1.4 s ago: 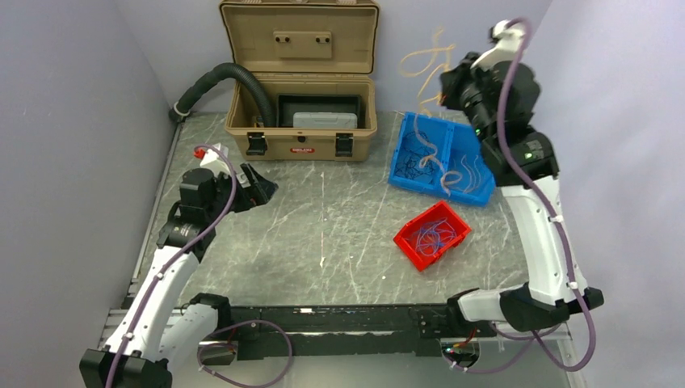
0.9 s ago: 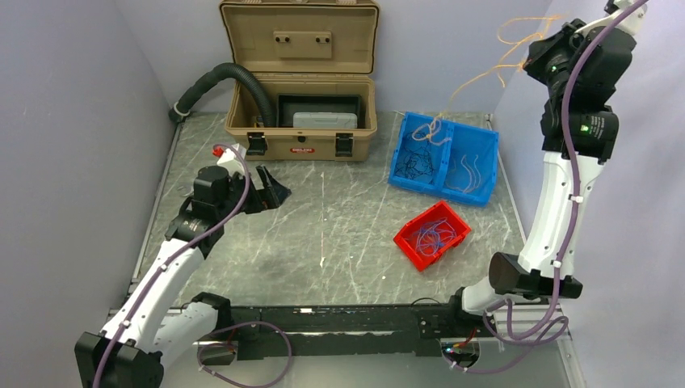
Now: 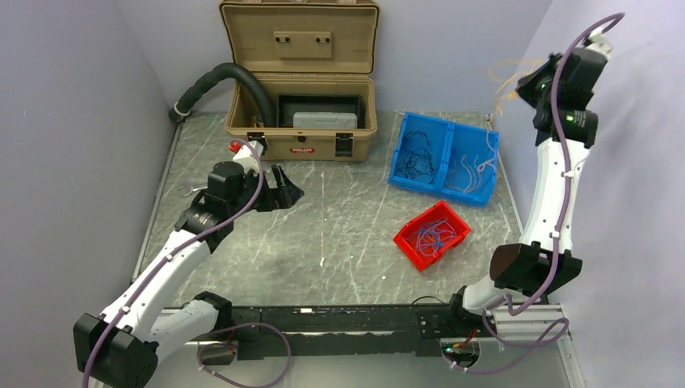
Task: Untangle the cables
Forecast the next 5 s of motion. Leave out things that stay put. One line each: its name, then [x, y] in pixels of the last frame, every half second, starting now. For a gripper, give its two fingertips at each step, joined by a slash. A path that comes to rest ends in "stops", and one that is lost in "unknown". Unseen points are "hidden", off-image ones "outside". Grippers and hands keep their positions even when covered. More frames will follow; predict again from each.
orange cable: [499, 111] [500, 110] [478, 140] [471, 160] [466, 176] [466, 180] [466, 177] stops
robot's left gripper: [277, 194]/[302, 192] [282, 196]/[308, 194] [283, 196]/[309, 195] [284, 196]/[309, 195] [287, 194]/[312, 194] [281, 194]/[307, 195] [278, 200]/[304, 201] [276, 210]/[302, 213] stops
robot's right gripper: [523, 81]/[524, 81] [558, 40]/[559, 40] [509, 109]/[509, 109] [496, 146]/[496, 146] [476, 187]/[476, 187] [461, 161]/[476, 170] [467, 169]/[481, 179] [465, 180]/[473, 186] [465, 187]/[465, 188] stops

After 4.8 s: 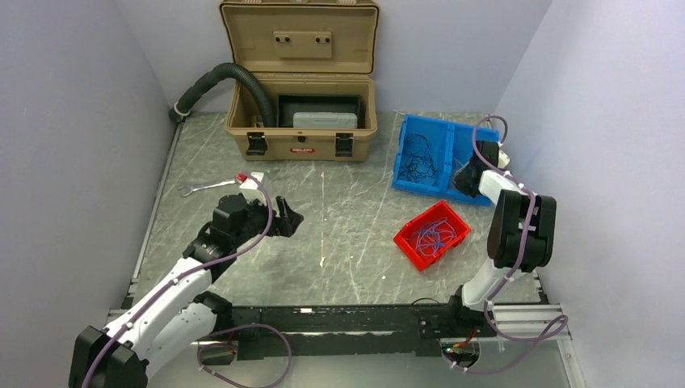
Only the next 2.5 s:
robot's left gripper: [277, 212]/[302, 216] [271, 204]/[297, 209] [252, 203]/[282, 207] [240, 204]/[271, 207] [227, 207]/[259, 205] unknown
robot's right gripper: [459, 187]/[459, 187] [462, 155]/[471, 162] [453, 172]/[478, 184] [452, 186]/[479, 197] [453, 194]/[481, 203] unknown

